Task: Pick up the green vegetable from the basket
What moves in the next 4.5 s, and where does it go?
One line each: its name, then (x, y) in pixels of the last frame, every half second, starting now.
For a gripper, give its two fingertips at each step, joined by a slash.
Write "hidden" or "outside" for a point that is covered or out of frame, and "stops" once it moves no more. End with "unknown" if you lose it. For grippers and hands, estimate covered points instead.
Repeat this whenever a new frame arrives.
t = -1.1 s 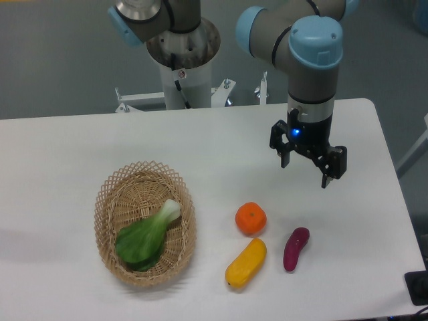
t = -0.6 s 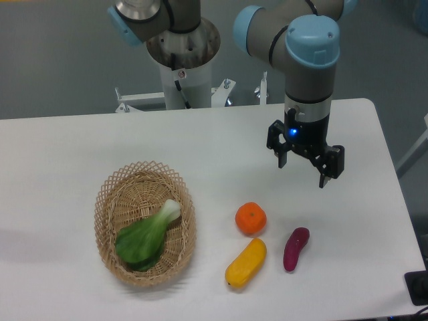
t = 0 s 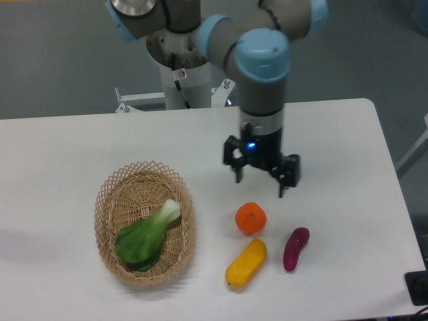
green bok choy: (146, 237) (146, 237) (146, 237) (146, 237) (146, 237) (146, 237) (146, 241) (181, 239) (226, 222) (249, 207)
gripper: (279, 194)/(239, 181) (208, 215)/(171, 202) (171, 222)/(142, 205) (174, 223)/(146, 205) (175, 228)/(148, 210) (167, 225)/(158, 220) (166, 226)/(160, 222) (197, 225)/(189, 221) (253, 202)/(245, 198) (280, 188)/(272, 183)

